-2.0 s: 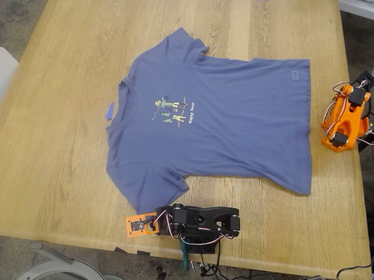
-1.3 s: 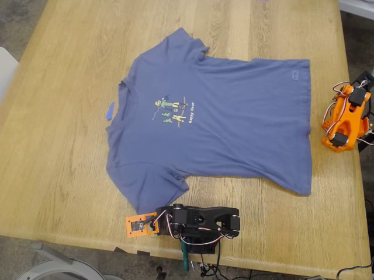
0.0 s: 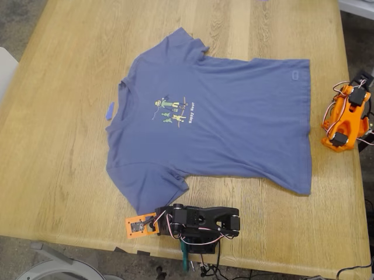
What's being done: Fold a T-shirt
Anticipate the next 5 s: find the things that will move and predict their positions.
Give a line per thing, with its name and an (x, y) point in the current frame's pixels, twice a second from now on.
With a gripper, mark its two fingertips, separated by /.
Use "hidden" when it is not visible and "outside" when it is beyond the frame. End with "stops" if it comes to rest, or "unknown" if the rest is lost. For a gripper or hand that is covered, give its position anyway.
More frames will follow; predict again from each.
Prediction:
left gripper: (153, 226)/(158, 222) (150, 222)/(155, 218) (141, 218)/(147, 213) (131, 217)/(140, 208) (125, 219)/(141, 201) (127, 209)/(147, 189) (139, 193)/(159, 177) (144, 175)/(166, 163) (141, 160)/(166, 150) (134, 150)/(159, 139) (126, 149)/(150, 135)
right gripper: (342, 92)/(346, 90) (342, 91)/(347, 89) (338, 87)/(344, 85) (329, 69)/(343, 70) (315, 68)/(333, 66) (313, 77)/(329, 72) (309, 93)/(319, 81) (295, 110)/(297, 94) (272, 121)/(270, 104) (252, 126)/(251, 111) (238, 135)/(236, 121)

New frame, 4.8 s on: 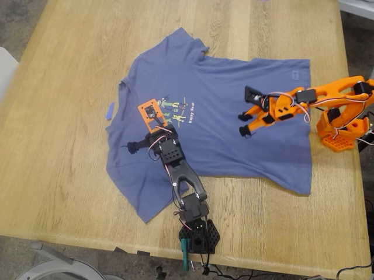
left gripper: (129, 148)/(153, 135) (121, 149)/(145, 134) (113, 151)/(135, 134) (103, 153)/(126, 134) (102, 152)/(125, 133) (103, 149)/(123, 133) (108, 145)/(123, 132) (112, 139)/(122, 131) (117, 134)/(122, 131) stops
right gripper: (241, 131)/(239, 117) (233, 139)/(231, 126) (227, 147)/(224, 134) (228, 150)/(226, 137) (230, 150)/(228, 138) (231, 149)/(229, 137) (230, 147)/(228, 135) (230, 145)/(228, 134) (228, 142)/(227, 131) (225, 144)/(224, 132) (222, 146)/(222, 134)

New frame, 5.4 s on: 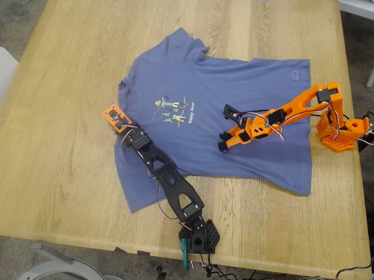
blue T-shirt: (205, 121) (205, 121) (206, 121) (206, 121) (207, 121) (209, 122) (210, 123) (211, 123) (213, 122) (218, 120) (227, 116)
left gripper: (117, 133)/(122, 130) (117, 133)/(122, 130) (120, 132)/(125, 129) (123, 132)/(128, 129) (126, 131)/(130, 128) (129, 131)/(134, 128) (132, 130)/(137, 127) (136, 129)/(140, 126) (141, 126)/(146, 123) (154, 120)/(158, 117) (170, 116)/(176, 114)
right gripper: (220, 148)/(220, 136) (217, 148)/(218, 138) (216, 150)/(217, 140) (215, 153)/(217, 142) (215, 155)/(217, 144) (218, 157)/(219, 146) (221, 159)/(221, 148) (223, 159)/(223, 150) (226, 155)/(225, 150) (231, 148)/(230, 144) (235, 138)/(234, 134)

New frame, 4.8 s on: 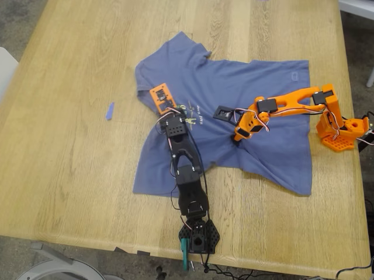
blue T-shirt: (223, 118) (233, 114) (238, 112) (243, 110) (247, 108) (249, 105) (250, 101) (251, 102) stops
left gripper: (163, 116)/(168, 114) (182, 115)/(187, 114) (203, 115)/(209, 114) (226, 114)/(231, 115) (249, 114)/(254, 115) (265, 116)/(270, 118) (275, 121)/(279, 124) (279, 125)/(284, 128) (283, 129)/(291, 136) (283, 132)/(297, 145) (282, 128)/(297, 145)
right gripper: (235, 142)/(233, 138) (236, 131)/(234, 127) (236, 118)/(234, 114) (235, 105)/(234, 101) (234, 91)/(234, 88) (238, 82)/(238, 78) (242, 79)/(243, 75) (244, 79)/(245, 75) (247, 79)/(247, 75) stops

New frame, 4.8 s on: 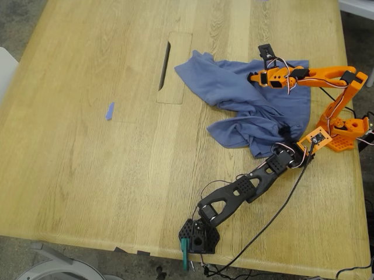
blue T-shirt: (253, 104) (253, 104) (253, 104) (252, 103) (251, 100) (249, 99) (245, 96) (240, 92) (240, 89) (238, 88) (237, 88)
left gripper: (283, 128)/(299, 146) (280, 128)/(295, 145) (279, 128)/(291, 141) (277, 128)/(286, 136) (274, 126)/(279, 130) (270, 122)/(275, 126) (260, 114)/(265, 118) (248, 101)/(254, 104) (242, 92)/(250, 95) (236, 84)/(245, 87) (229, 76)/(241, 80)
right gripper: (248, 79)/(249, 75) (248, 79)/(249, 75) (248, 79)/(249, 75) (248, 79)/(248, 75) (248, 78)/(249, 74) (250, 76)/(250, 72) (250, 72)/(250, 67) (251, 64)/(253, 60) (255, 55)/(257, 51) (261, 44)/(264, 39) (269, 33)/(272, 27)

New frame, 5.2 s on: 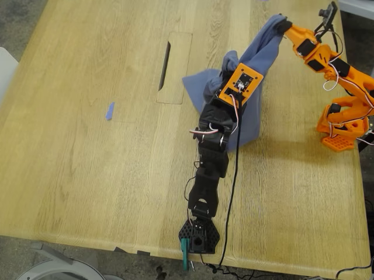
blue T-shirt: (238, 90) (252, 93) (266, 102) (280, 115) (287, 131) (288, 149) (286, 162) (281, 163) (275, 167) (270, 167) (265, 166)
left gripper: (226, 72)/(240, 76) (226, 72)/(244, 77) (238, 80)/(258, 88) (258, 91)/(278, 104) (273, 107)/(292, 123) (285, 125)/(302, 143) (290, 134)/(306, 153) (284, 138)/(295, 151) (270, 147)/(279, 156) (252, 150)/(260, 156) (234, 151)/(241, 155)
right gripper: (276, 28)/(279, 22) (296, 23)/(301, 16) (313, 28)/(317, 20) (328, 40)/(330, 30) (330, 60)/(329, 51) (324, 87)/(317, 78) (322, 103)/(311, 95) (319, 101)/(309, 94) (310, 107)/(303, 101) (290, 106)/(286, 100) (267, 102)/(266, 96)

